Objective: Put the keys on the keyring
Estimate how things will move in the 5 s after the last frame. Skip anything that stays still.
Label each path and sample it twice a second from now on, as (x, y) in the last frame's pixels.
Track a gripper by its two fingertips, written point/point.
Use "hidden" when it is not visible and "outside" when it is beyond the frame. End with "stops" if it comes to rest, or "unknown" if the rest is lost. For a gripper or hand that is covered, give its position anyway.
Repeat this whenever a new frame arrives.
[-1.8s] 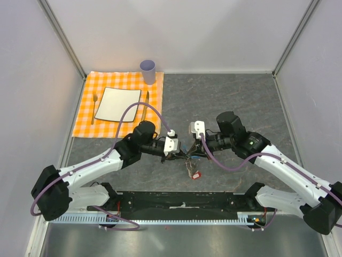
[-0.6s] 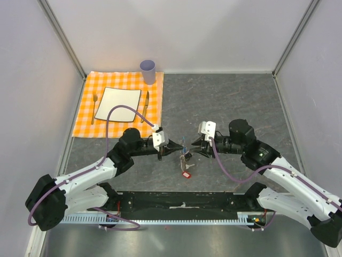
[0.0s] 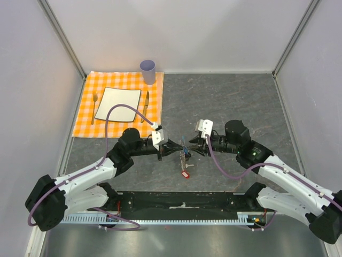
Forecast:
large metal keyring with blue handle: (183, 154) (183, 157) (183, 158) (183, 159) (184, 160) (185, 161) (185, 160) (185, 159) (185, 156) stops
robot's right gripper: (187, 147)/(189, 142) (187, 152)/(187, 150) (187, 154)/(187, 154) (187, 151)/(187, 151) (189, 147)/(189, 147) (189, 148)/(189, 148) (189, 148)/(189, 148) (189, 148)/(189, 148) (190, 147)/(190, 147) (192, 142)/(192, 142) (190, 148)/(190, 146)

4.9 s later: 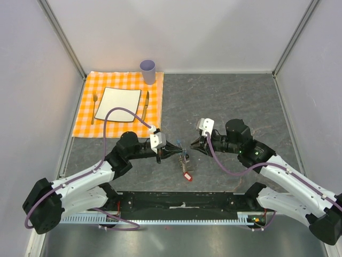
robot's left gripper: (182, 150)/(182, 150) (185, 151)/(185, 151) (183, 150)/(183, 150) (181, 148)/(181, 148) (182, 150)/(182, 150) (184, 151)/(184, 151) (184, 151)/(184, 151) (184, 151)/(184, 151) (180, 147)/(181, 150) (183, 146)/(184, 151) (187, 150)/(188, 155)
robot's right gripper: (191, 146)/(191, 145) (188, 153)/(189, 151) (188, 151)/(188, 151) (188, 152)/(188, 152) (191, 150)/(191, 147) (188, 152)/(188, 151) (188, 152)/(188, 152) (186, 153)/(186, 153) (189, 150)/(189, 150) stops

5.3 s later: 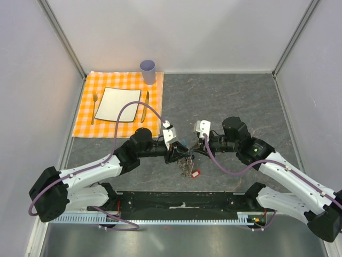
large metal keyring with blue handle: (185, 159) (186, 159) (184, 156) (182, 155) (183, 154) (182, 153) (182, 153) (181, 153) (181, 153) (180, 154) (183, 156)
key with red tag: (195, 173) (195, 173) (192, 172) (191, 172) (190, 172) (189, 172) (189, 172) (188, 172) (188, 172) (188, 172) (194, 171)
key with blue tag: (191, 154) (195, 154) (190, 150) (186, 150) (185, 149) (185, 147) (185, 147) (185, 147) (184, 148) (184, 149) (190, 143)
robot's left gripper: (189, 151)/(190, 155) (189, 152)/(189, 152) (184, 147)/(184, 147) (182, 148)/(182, 148) (183, 146)/(183, 146) (183, 146)/(183, 146) (183, 145)/(183, 145) (180, 144)/(180, 144) (179, 146)/(179, 146) (183, 143)/(183, 143) (180, 142)/(181, 146)
robot's right gripper: (190, 149)/(190, 149) (191, 149)/(191, 149) (192, 145)/(192, 145) (193, 145)/(193, 145) (189, 142)/(191, 138) (186, 142)/(187, 141) (185, 143)/(185, 143) (186, 141)/(186, 141) (185, 143)/(185, 143) (185, 143)/(185, 143) (190, 141)/(190, 141)

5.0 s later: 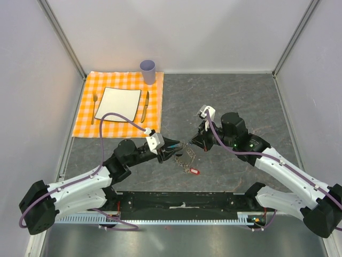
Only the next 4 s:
large metal keyring with blue handle: (183, 156) (184, 156) (184, 156) (184, 155) (186, 151) (191, 145) (204, 131) (209, 128) (206, 132)
key with red tag: (194, 171) (194, 171) (194, 170) (194, 170) (194, 170) (195, 165) (212, 148) (226, 137) (226, 137)
key with blue tag: (191, 142) (191, 142) (191, 139) (192, 141) (186, 148) (186, 141) (200, 133) (206, 135) (202, 140)
robot's left gripper: (180, 142)/(182, 147) (186, 141)/(189, 145) (188, 143)/(190, 146) (190, 144)/(190, 144) (186, 143)/(186, 143) (188, 140)/(188, 140) (209, 118)/(209, 118) (191, 146)/(192, 147) (168, 121)/(175, 123)
robot's right gripper: (190, 141)/(190, 141) (190, 141)/(190, 141) (190, 141)/(190, 141) (190, 140)/(190, 140) (198, 138)/(198, 138) (202, 135)/(207, 132) (216, 131)/(232, 127) (219, 132)/(237, 129) (217, 132)/(236, 131)

